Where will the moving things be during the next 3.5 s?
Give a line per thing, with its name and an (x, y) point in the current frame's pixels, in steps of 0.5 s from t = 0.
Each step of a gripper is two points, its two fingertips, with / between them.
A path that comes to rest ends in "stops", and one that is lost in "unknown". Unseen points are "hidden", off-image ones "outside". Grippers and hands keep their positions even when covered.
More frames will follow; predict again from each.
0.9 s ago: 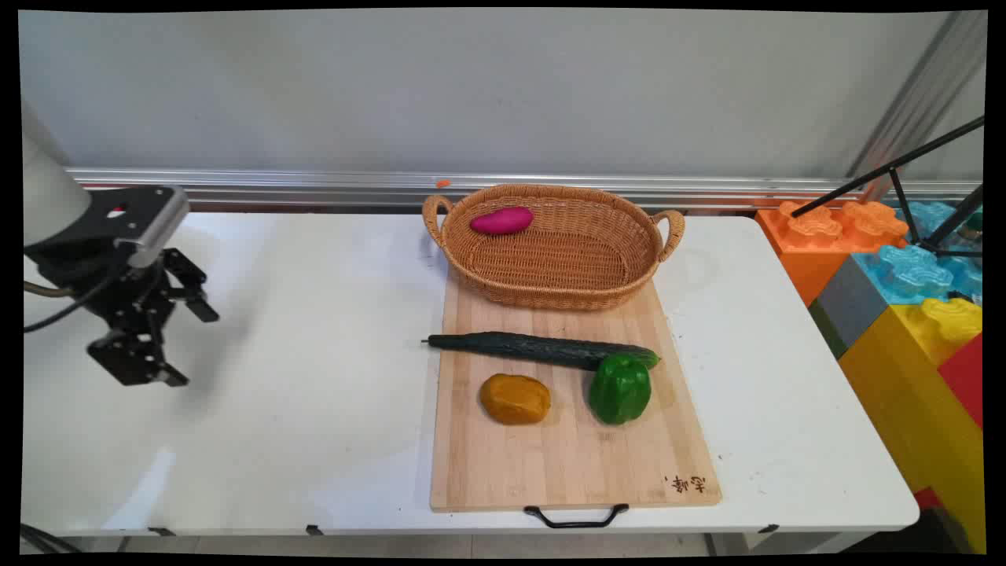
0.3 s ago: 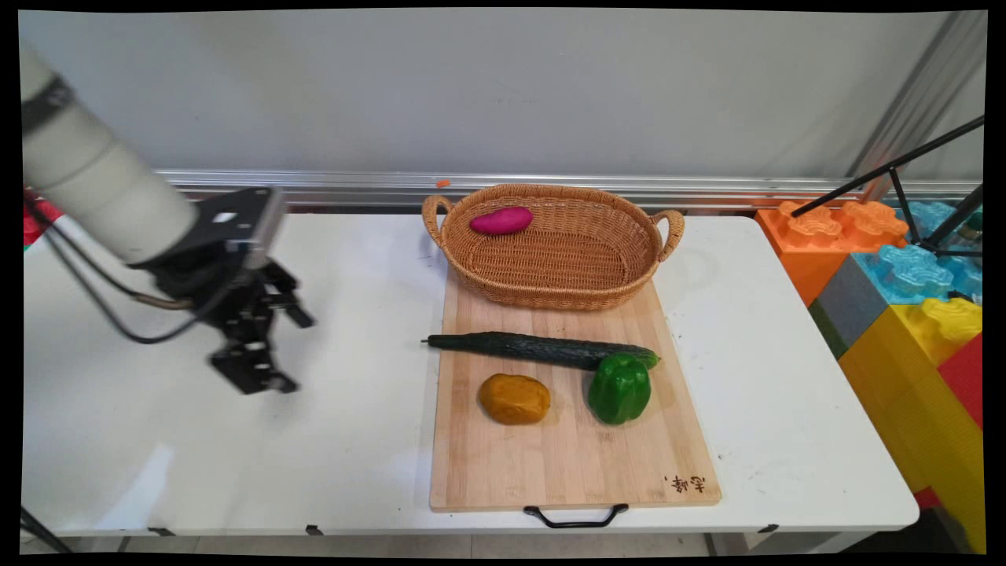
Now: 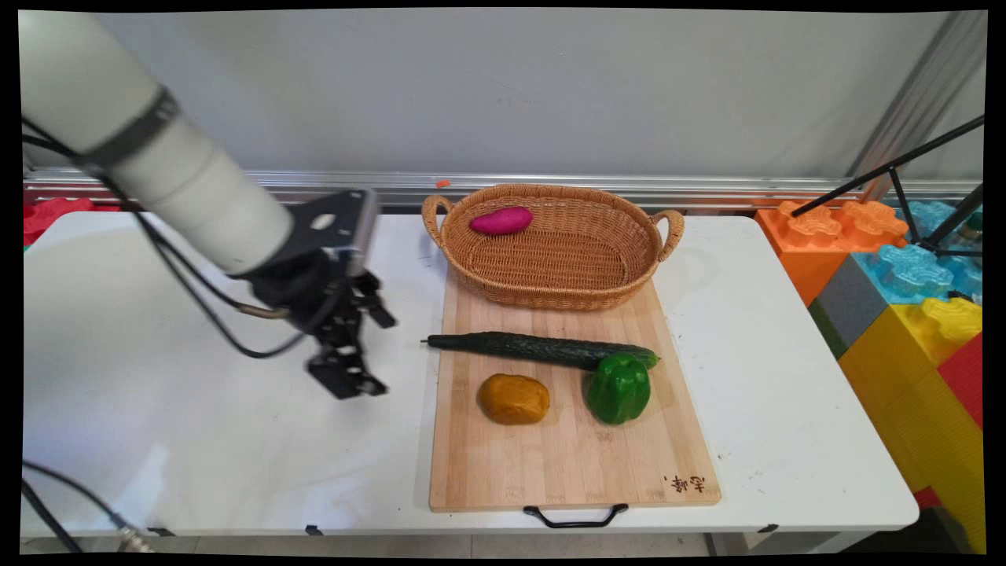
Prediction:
yellow-brown potato: (514, 399) (514, 399) (514, 399) (531, 338) (548, 276) (564, 220) (576, 198) (582, 232)
black robot gripper: (391, 324)/(383, 392) (471, 344)/(471, 414) (508, 366)/(506, 426) (526, 310)/(527, 364) (544, 253)/(549, 301) (561, 202)/(569, 245) (575, 184)/(584, 221) (580, 218)/(590, 253)

